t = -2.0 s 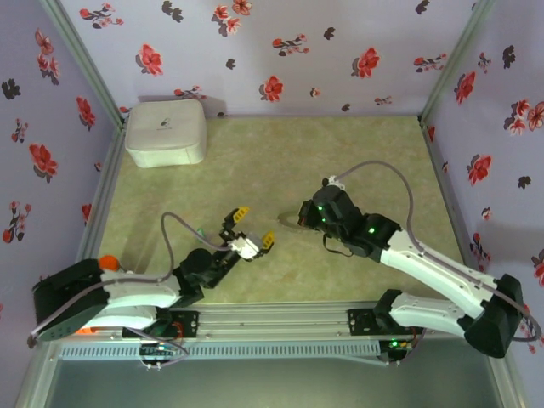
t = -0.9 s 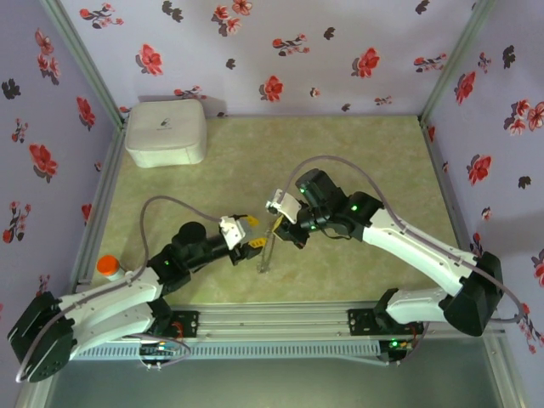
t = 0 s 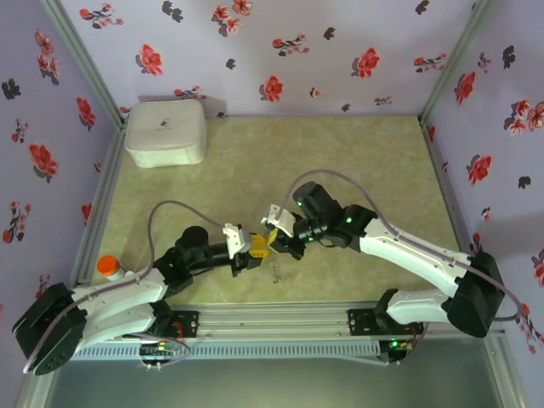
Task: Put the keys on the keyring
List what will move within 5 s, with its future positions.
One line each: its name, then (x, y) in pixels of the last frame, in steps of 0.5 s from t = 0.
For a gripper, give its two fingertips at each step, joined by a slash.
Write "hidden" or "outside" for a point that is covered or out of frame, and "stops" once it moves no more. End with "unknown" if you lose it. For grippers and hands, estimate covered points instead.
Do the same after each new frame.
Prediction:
large metal keyring disc with small rings: (273, 258) (262, 269) (266, 265) (268, 264) (267, 265) (269, 259) (269, 261) stops
robot's left gripper: (268, 244)/(270, 252) (265, 247)/(267, 256) (267, 251)/(268, 257) (267, 254)/(268, 256) (267, 253)/(267, 254) (266, 251)/(266, 251) (266, 252)/(267, 253) stops
robot's right gripper: (268, 245)/(268, 244) (265, 250)/(265, 250) (264, 249)/(264, 248) (264, 252)/(264, 251) (269, 256)/(270, 241) (275, 256)/(276, 246) (268, 254)/(269, 246) (266, 253)/(266, 253) (266, 256)/(266, 255) (270, 257)/(270, 251) (271, 257)/(271, 252)

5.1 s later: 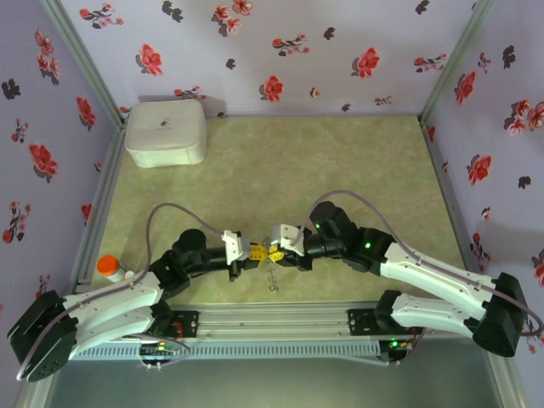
large metal keyring disc with small rings: (270, 263) (268, 265) (267, 267) (266, 268) (267, 268) (269, 269) (269, 268) (267, 265) (244, 228) (196, 200) (165, 199)
robot's left gripper: (268, 254)/(268, 255) (268, 254)/(268, 255) (267, 256)/(268, 256) (267, 257)/(267, 257) (267, 256)/(267, 256) (266, 252)/(268, 260) (265, 253)/(266, 258) (265, 255)/(266, 255) (244, 220)/(245, 220) (178, 188)/(178, 188) (161, 189)/(161, 189)
robot's right gripper: (271, 258)/(271, 252) (272, 256)/(272, 248) (270, 255)/(270, 254) (269, 257)/(269, 256) (269, 259)/(269, 254) (269, 259)/(269, 258) (270, 257)/(270, 257) (269, 255)/(269, 253) (279, 227)/(290, 210) (251, 207)/(265, 197) (221, 240)/(225, 229)

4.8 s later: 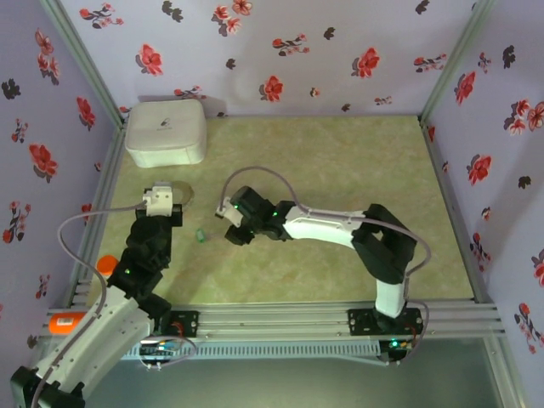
large metal keyring disc with small rings: (169, 196) (160, 203) (157, 203) (156, 203) (167, 205) (235, 216) (245, 227) (255, 238) (264, 247) (266, 247) (269, 247)
key with green tag: (201, 235) (201, 235) (201, 236) (201, 236) (223, 245) (264, 232) stops
robot's left gripper: (161, 187)/(162, 187) (154, 191)/(155, 191) (148, 193)/(149, 193) (148, 193)/(149, 193) (166, 191)/(166, 191) (227, 209)/(227, 209) (255, 227)/(256, 228) (263, 236)/(264, 237) stops
robot's right gripper: (230, 234)/(237, 222) (212, 245)/(213, 234) (206, 246)/(207, 235) (203, 241)/(203, 240) (227, 242)/(228, 242) (266, 233)/(266, 232) (276, 232)/(277, 231) (271, 235)/(271, 234) stops

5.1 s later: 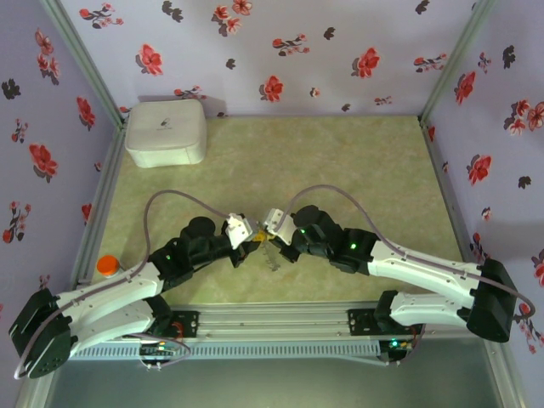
key with green tag: (264, 234) (266, 231) (267, 232) (266, 231) (266, 229) (266, 230) (267, 230) (268, 230) (268, 231) (271, 236) (273, 242)
robot's left gripper: (265, 236)/(265, 237) (262, 230)/(263, 231) (261, 228)/(261, 228) (261, 226)/(261, 227) (262, 225)/(262, 226) (261, 225)/(262, 226) (261, 226)/(262, 226) (261, 227)/(261, 227) (260, 227)/(261, 227) (265, 229)/(265, 230) (270, 239)/(270, 240)
robot's right gripper: (270, 234)/(271, 233) (268, 229)/(269, 228) (269, 228)/(270, 227) (281, 224)/(289, 214) (269, 223)/(275, 217) (266, 226)/(271, 222) (267, 226)/(269, 224) (269, 225)/(269, 225) (270, 225)/(270, 225) (274, 226)/(282, 219) (276, 239)/(280, 227)

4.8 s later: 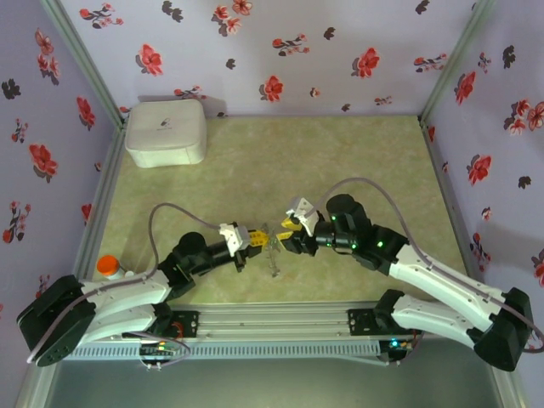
robot's left gripper: (269, 238)/(269, 239) (268, 238)/(269, 238) (267, 236)/(267, 237) (266, 236)/(267, 236) (266, 235)/(266, 236) (266, 235)/(266, 236) (268, 235)/(269, 236) (270, 239)/(271, 239) (272, 242)/(272, 242) (270, 241)/(272, 248) (267, 241)/(270, 250)
robot's right gripper: (279, 236)/(283, 225) (270, 232)/(275, 222) (269, 233)/(272, 229) (270, 233)/(271, 231) (270, 237)/(271, 235) (273, 237)/(274, 236) (275, 241)/(279, 233) (274, 239)/(277, 231) (273, 243)/(274, 239) (274, 247)/(274, 246) (277, 248)/(277, 247)

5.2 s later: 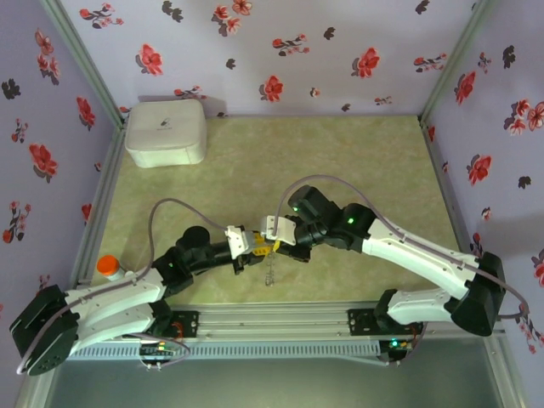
robot's right gripper: (275, 248)/(275, 247) (275, 249)/(275, 248) (279, 253)/(281, 241) (278, 248)/(280, 242) (279, 248)/(281, 243) (281, 246)/(281, 245) (280, 248)/(283, 239) (275, 247)/(277, 240) (276, 245)/(276, 245) stops

